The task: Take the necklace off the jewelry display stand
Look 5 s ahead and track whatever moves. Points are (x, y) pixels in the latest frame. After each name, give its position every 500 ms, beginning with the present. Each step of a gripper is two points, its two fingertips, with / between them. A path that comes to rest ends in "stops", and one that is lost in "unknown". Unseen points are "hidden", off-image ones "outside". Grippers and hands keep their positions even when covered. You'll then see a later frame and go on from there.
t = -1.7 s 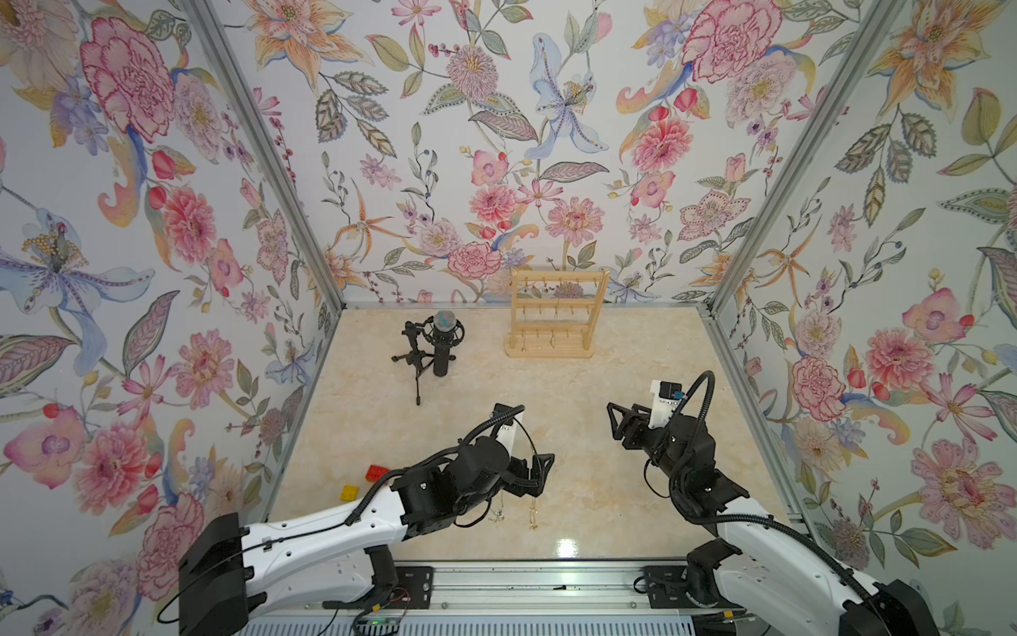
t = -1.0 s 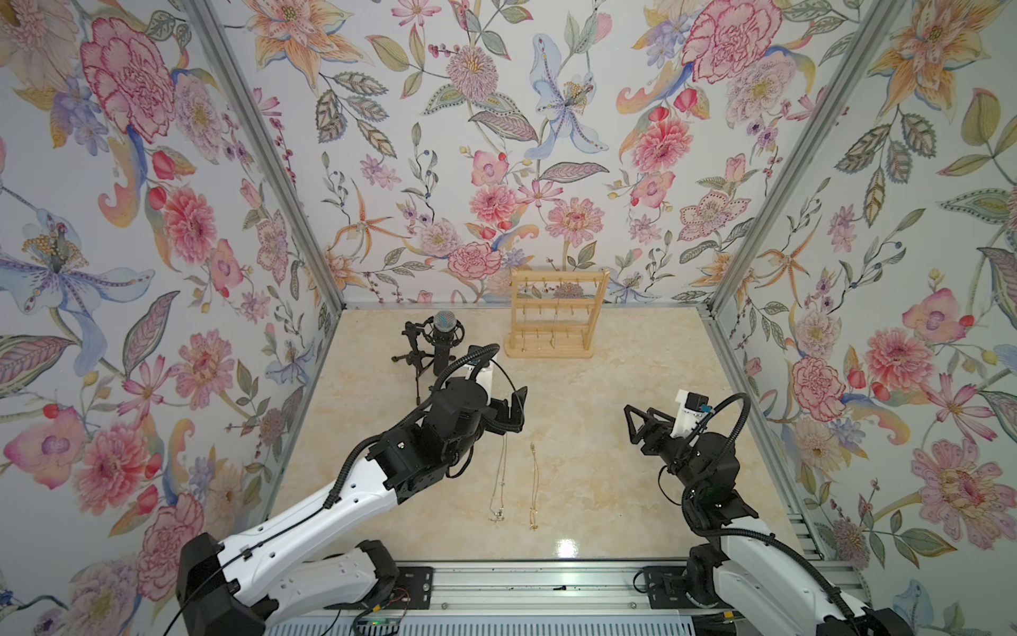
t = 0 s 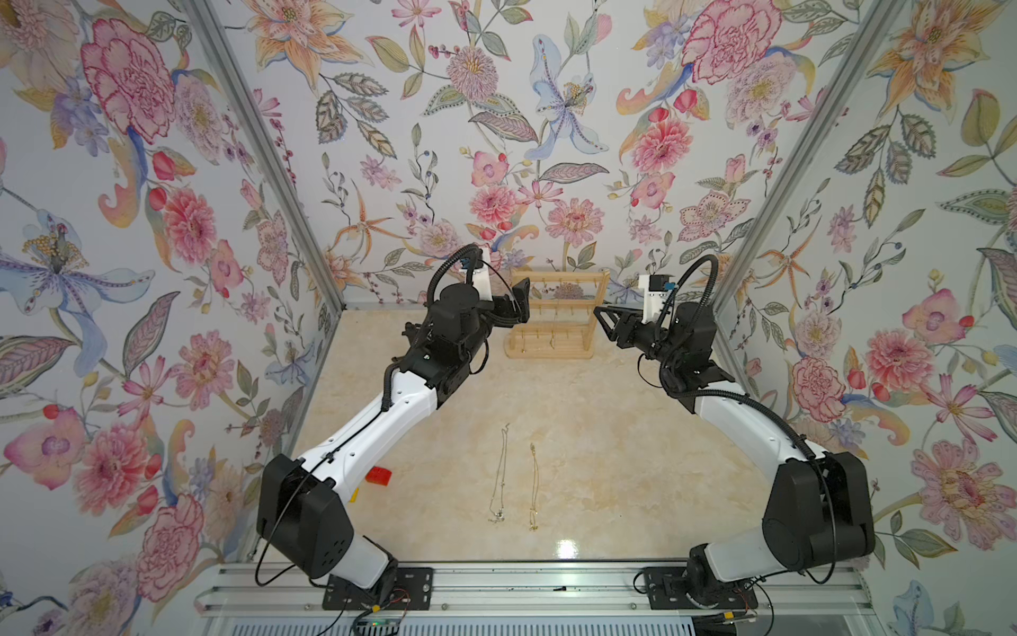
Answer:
robot's left gripper: (483, 278)/(527, 280) (491, 293)/(531, 295) (492, 297)/(529, 300) stops
robot's right gripper: (595, 309)/(606, 309) (571, 302)/(579, 302) (557, 301)/(564, 301) (556, 296)/(565, 296) (551, 298)/(560, 297) stops

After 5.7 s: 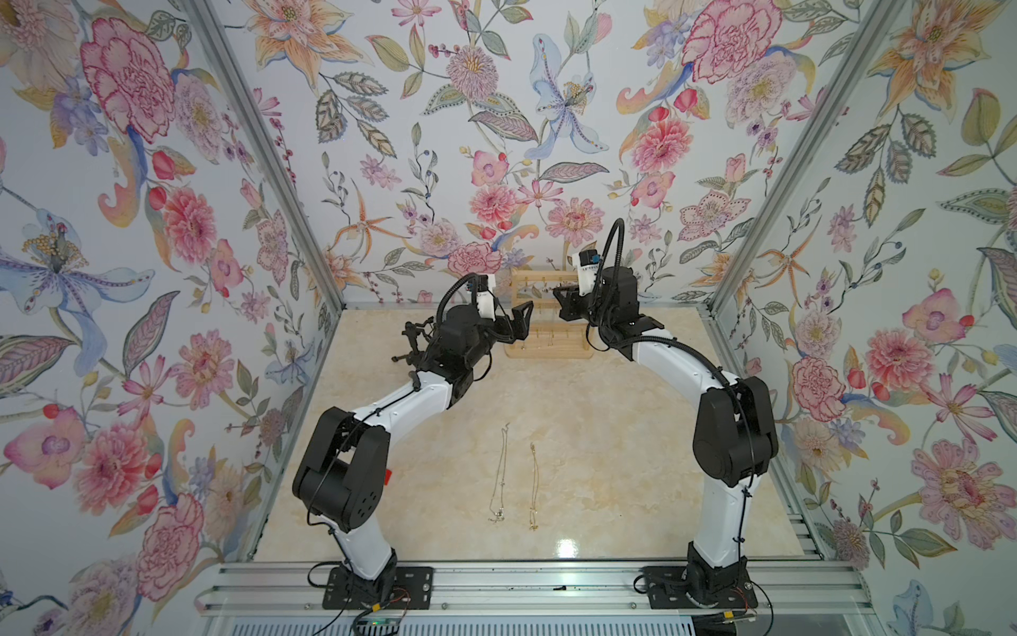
robot's right gripper: (554, 290)/(554, 290) (554, 291)/(555, 291) (556, 291)/(556, 291) (557, 290)/(559, 290) (559, 285)/(563, 285) (560, 288)/(568, 287) (565, 285)/(574, 285) (569, 281)/(578, 282) (576, 293)/(583, 294) (574, 299)/(583, 298) (570, 302)/(580, 300)

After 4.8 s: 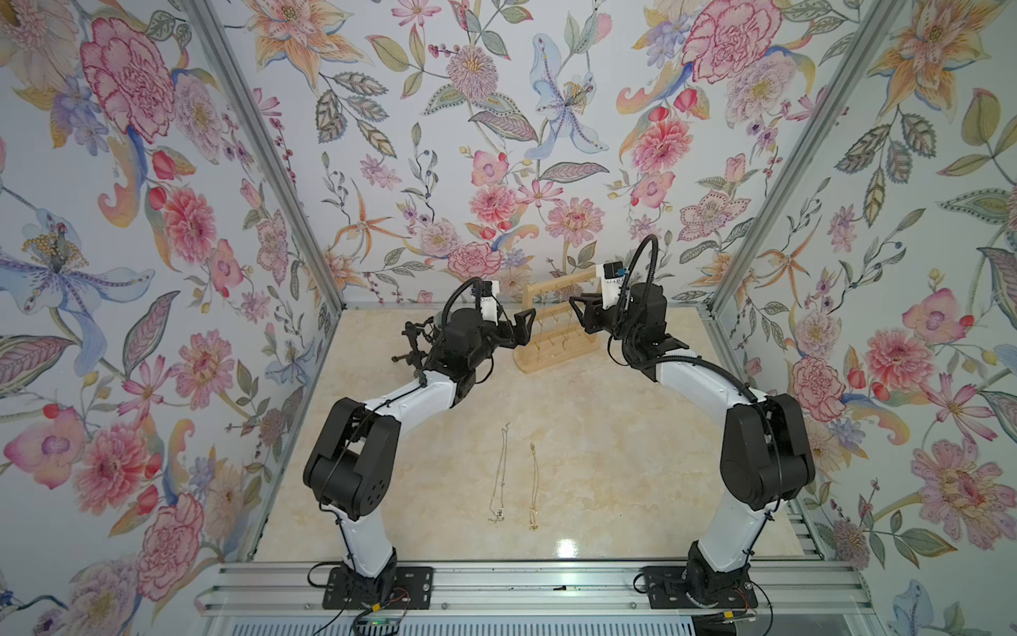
thin silver necklace: (566, 320) (566, 320) (566, 320) (566, 320) (566, 320) (567, 320) (569, 316) (572, 312) (575, 307) (578, 305) (585, 304)
robot's right gripper: (571, 299)/(581, 296) (570, 304)/(580, 301) (567, 302)/(575, 300) (568, 302)/(575, 300) (570, 300)/(573, 299) (571, 299)/(571, 299) (572, 295)/(573, 295) (575, 288)/(575, 288) (578, 283)/(579, 283) (583, 279)/(584, 279) (590, 275)/(591, 275)

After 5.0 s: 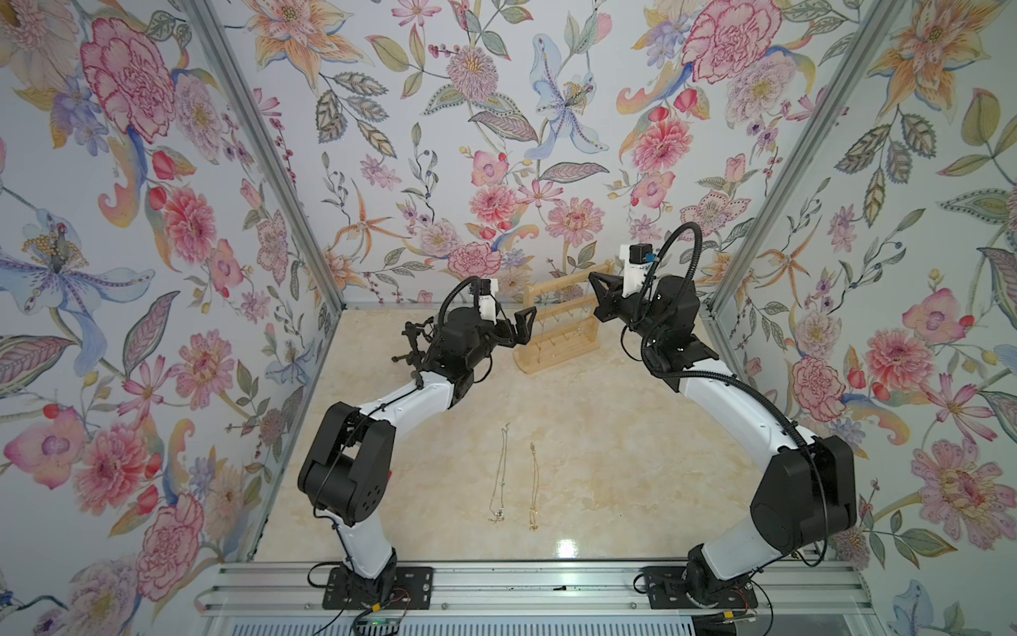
thin silver necklace: (585, 304) (595, 318) (602, 339) (610, 369) (607, 399) (605, 414) (604, 423) (605, 429) stops
robot's left gripper: (500, 304)/(534, 309) (491, 297)/(526, 304) (514, 298)/(548, 322) (539, 388)/(560, 424) (546, 423)/(565, 459) (568, 422)/(586, 448) (590, 427)/(603, 447) (609, 433)/(615, 444) (612, 440)/(614, 445) (609, 446)/(611, 449) (602, 460)/(603, 462)
robot's right gripper: (590, 275)/(591, 275) (602, 287)/(602, 287) (610, 309)/(610, 309) (621, 338)/(621, 338) (616, 374)/(616, 374) (611, 392)/(611, 392) (611, 401)/(612, 401) (613, 405)/(613, 405) stops

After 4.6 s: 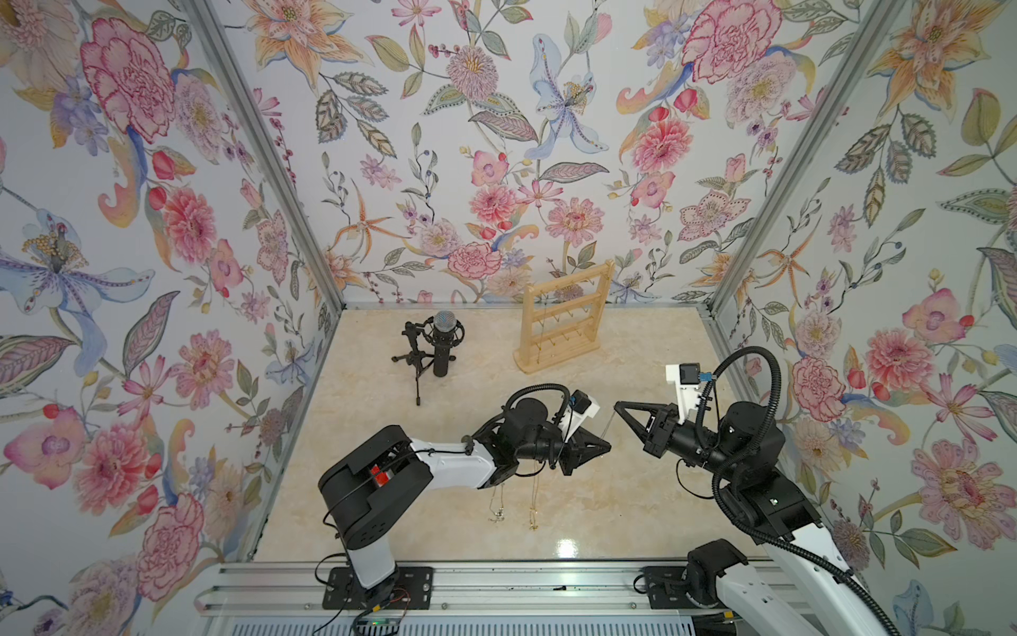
thin silver necklace: (605, 429) (602, 437) (600, 446) (591, 464) (582, 474) (575, 478) stops
robot's left gripper: (609, 447)/(611, 450) (600, 465)/(601, 467) (599, 483)/(600, 484) (591, 500)/(591, 500) (580, 506)/(581, 506) stops
robot's right gripper: (616, 405)/(616, 405) (612, 411)/(612, 411) (609, 417)/(610, 417) (603, 429)/(604, 429) (591, 436)/(592, 436) (584, 442)/(585, 442) (576, 439)/(576, 440) (569, 440)/(570, 440) (569, 444)/(569, 444) (569, 436)/(573, 437) (570, 435)/(573, 436)

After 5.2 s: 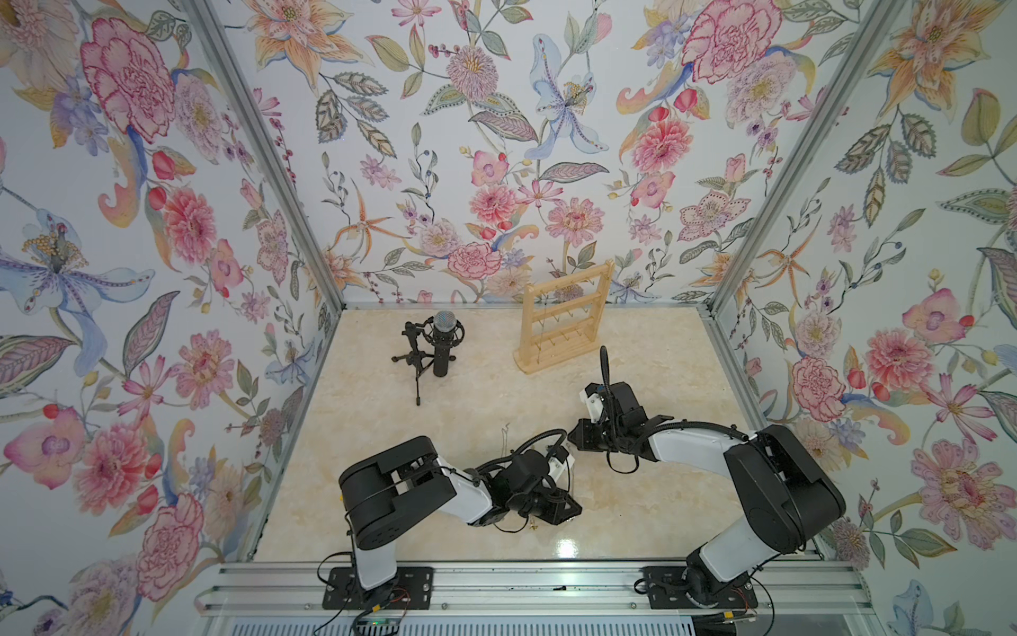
robot's left gripper: (576, 511)/(581, 512) (576, 511)/(582, 513) (574, 512)/(581, 514) (573, 512)/(580, 516) (572, 513)/(579, 516) (571, 513)/(578, 517) (570, 512)/(581, 517) (565, 502)/(581, 510) (559, 485)/(586, 500) (556, 443)/(592, 465) (523, 401)/(566, 421)
robot's right gripper: (568, 438)/(572, 438) (564, 438)/(569, 438) (565, 440)/(570, 439) (563, 442)/(566, 441) (563, 442)/(564, 442) (567, 437)/(568, 437) (574, 433)/(576, 432) (584, 427)/(589, 427) (605, 405)/(614, 405) (624, 403)/(636, 403) (629, 406)/(652, 404)

